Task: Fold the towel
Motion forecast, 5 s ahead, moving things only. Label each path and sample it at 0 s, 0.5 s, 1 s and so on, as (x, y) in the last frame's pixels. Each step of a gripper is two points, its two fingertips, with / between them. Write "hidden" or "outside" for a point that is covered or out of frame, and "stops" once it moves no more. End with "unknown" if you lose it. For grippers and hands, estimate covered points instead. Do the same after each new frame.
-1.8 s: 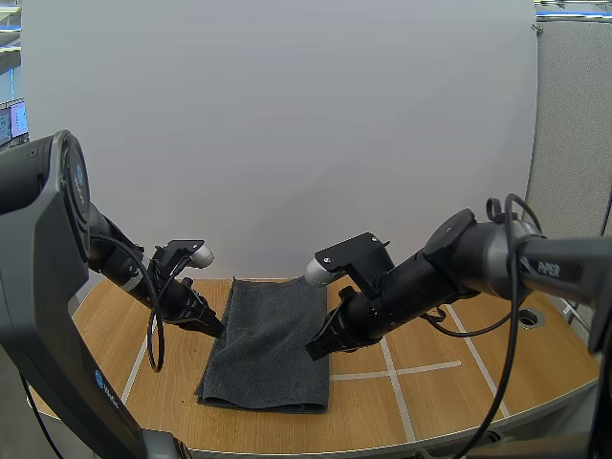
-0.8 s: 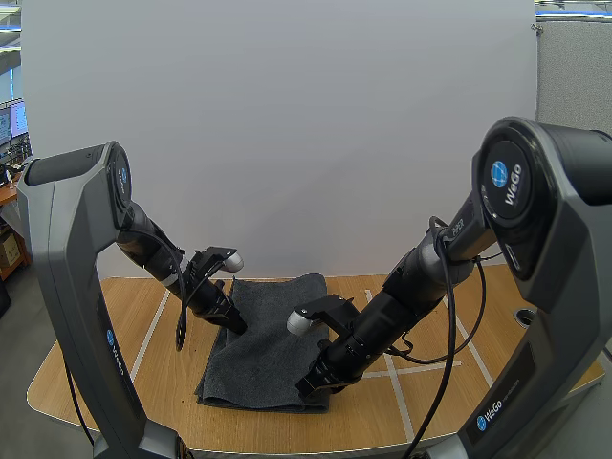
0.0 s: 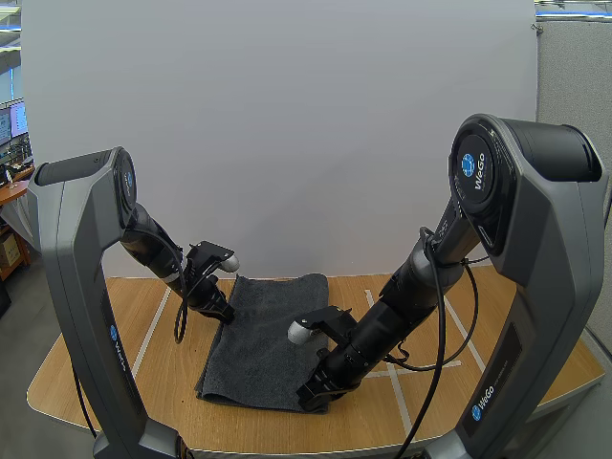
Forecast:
left gripper: (229, 322)/(233, 315) (233, 317)/(238, 310) (246, 311)/(251, 305) (239, 295)/(244, 288) (252, 258)/(256, 251) (250, 227)/(255, 218) (245, 203)/(251, 193) (242, 183)/(251, 168) (240, 149)/(261, 114) (259, 121)/(280, 75) (257, 111)/(267, 83)
right gripper: (307, 410)/(298, 398) (306, 412)/(298, 400) (306, 412)/(298, 400) (306, 410)/(298, 398) (306, 390)/(299, 380) (312, 328)/(307, 317) (319, 291)/(314, 279) (316, 287)/(311, 275) (316, 288)/(311, 275) (320, 284)/(315, 273) (324, 278)/(318, 265)

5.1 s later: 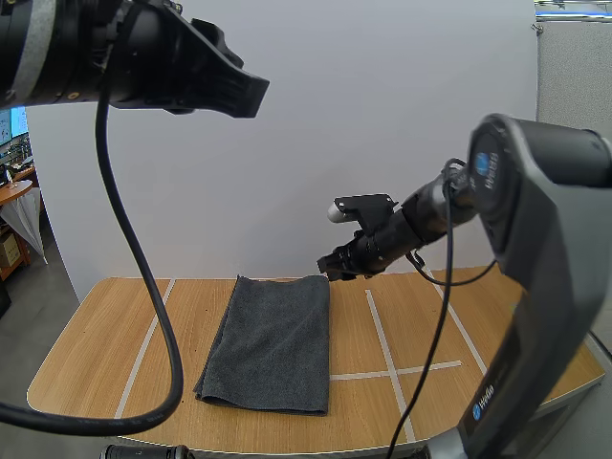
dark gray towel: (271, 347) (271, 347) (271, 347) (271, 347) (271, 347) (274, 348) (283, 351) (279, 362) (278, 369) stops
left gripper: (254, 109)/(262, 87) (251, 115)/(261, 87) (233, 186)/(243, 155) (226, 225)/(236, 195) (198, 250)/(208, 224) (165, 256)/(175, 231) (158, 264)/(168, 239) (145, 279)/(157, 253) (127, 280)/(139, 253) (113, 274)/(125, 247) (114, 276)/(125, 249)
right gripper: (325, 276)/(318, 263) (319, 282)/(314, 265) (316, 285)/(311, 266) (312, 287)/(309, 269) (313, 288)/(309, 271) (325, 292)/(316, 275) (356, 301)/(346, 280) (363, 326)/(352, 306) (367, 351)/(355, 335) (364, 338)/(356, 322) (351, 302)/(349, 291)

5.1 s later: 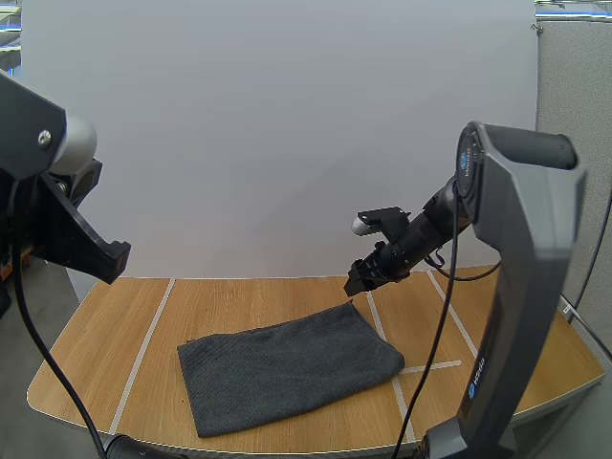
dark gray towel: (281, 369) (281, 369) (281, 369) (303, 352) (326, 332) (332, 326) stops
left gripper: (115, 276)/(126, 250) (115, 276)/(126, 250) (115, 276)/(126, 250) (115, 278)/(127, 251) (125, 286)/(136, 260) (153, 287)/(163, 266) (177, 241)/(184, 225) (208, 229)/(213, 216) (222, 245)/(226, 232) (218, 244)/(222, 231) (219, 233)/(223, 219)
right gripper: (348, 294)/(347, 285) (347, 304)/(345, 295) (345, 314)/(344, 306) (364, 303)/(359, 294) (386, 291)/(379, 280) (390, 284)/(387, 274) (409, 280)/(397, 274) (434, 293)/(408, 290) (433, 299)/(408, 297) (430, 302)/(406, 300) (425, 311)/(402, 309)

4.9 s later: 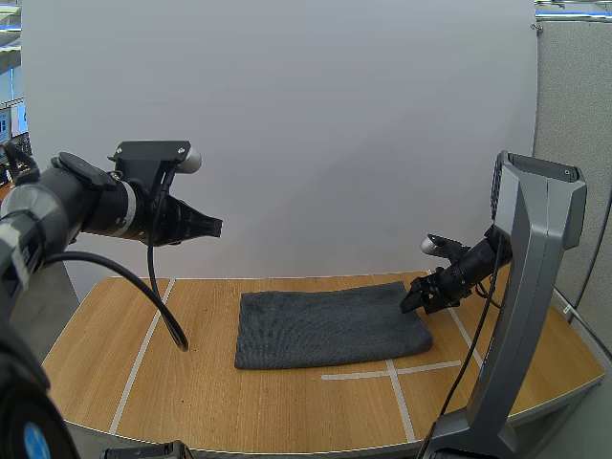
left gripper: (218, 235)/(222, 222) (225, 230)/(228, 215) (231, 244)/(235, 226) (233, 256)/(237, 238) (222, 261)/(227, 242) (220, 267)/(225, 247) (219, 274)/(224, 253) (219, 283)/(225, 260) stops
right gripper: (426, 312)/(403, 310) (422, 310)/(401, 308) (416, 312)/(402, 309) (407, 311)/(402, 306) (391, 312)/(389, 302) (384, 298)/(381, 289) (375, 290)/(372, 282) (367, 292)/(363, 285) (389, 299)/(382, 294) (396, 307)/(390, 301) (386, 315)/(382, 308)

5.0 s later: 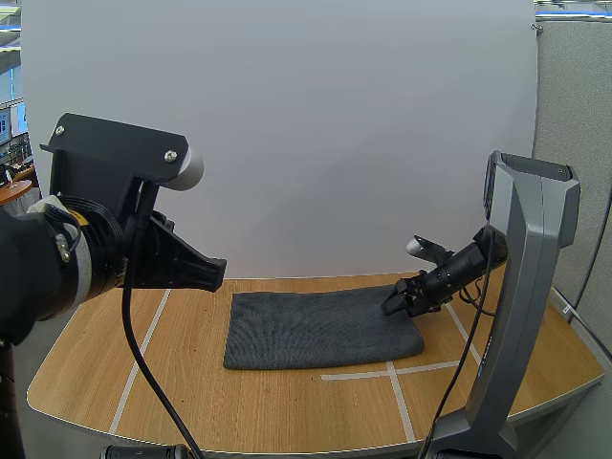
dark gray towel: (322, 328) (322, 328) (324, 325) (318, 324) (296, 323) (265, 328) (253, 327) stops
left gripper: (217, 286)/(223, 263) (217, 286)/(223, 263) (217, 286)/(223, 263) (220, 289)/(226, 265) (218, 269)/(224, 240) (203, 268)/(210, 233) (205, 279)/(212, 244) (199, 277)/(207, 243) (191, 280)/(198, 246) (183, 282)/(189, 248) (174, 284)/(181, 251)
right gripper: (386, 315)/(382, 308) (383, 324)/(380, 317) (385, 315)/(382, 307) (364, 303)/(361, 294) (317, 303)/(315, 294) (272, 315)/(268, 306) (263, 307)/(257, 294) (264, 303)/(256, 288) (265, 301)/(258, 288) (265, 300)/(259, 289) (258, 307)/(252, 297)

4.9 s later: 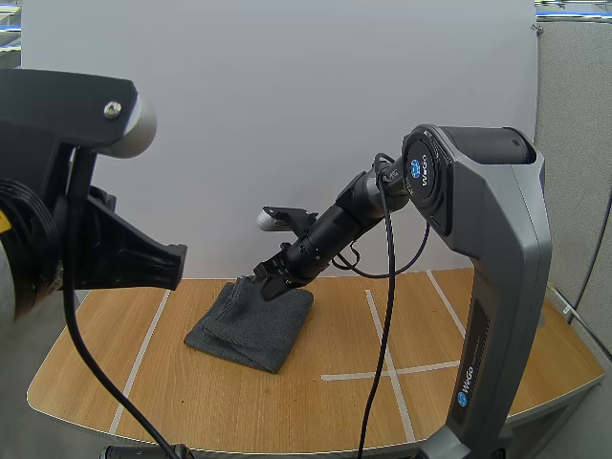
dark gray towel: (251, 325) (251, 325) (251, 325) (251, 325) (251, 325) (265, 326) (300, 328) (323, 329) (327, 329) (327, 329) (327, 339)
left gripper: (176, 284)/(183, 251) (168, 286)/(175, 253) (169, 286)/(176, 252) (169, 286)/(175, 253) (167, 287)/(174, 254) (172, 286)/(179, 256) (186, 282)/(194, 257) (204, 272)/(211, 252) (223, 256)/(228, 241) stops
right gripper: (266, 298)/(260, 289) (230, 340)/(222, 328) (224, 340)/(216, 326) (224, 336)/(215, 323) (251, 332)/(237, 320) (282, 330)/(268, 317) (322, 331)/(311, 315) (349, 326)/(342, 309) (351, 319)/(345, 305) (328, 339)/(320, 324) (319, 356)/(309, 342)

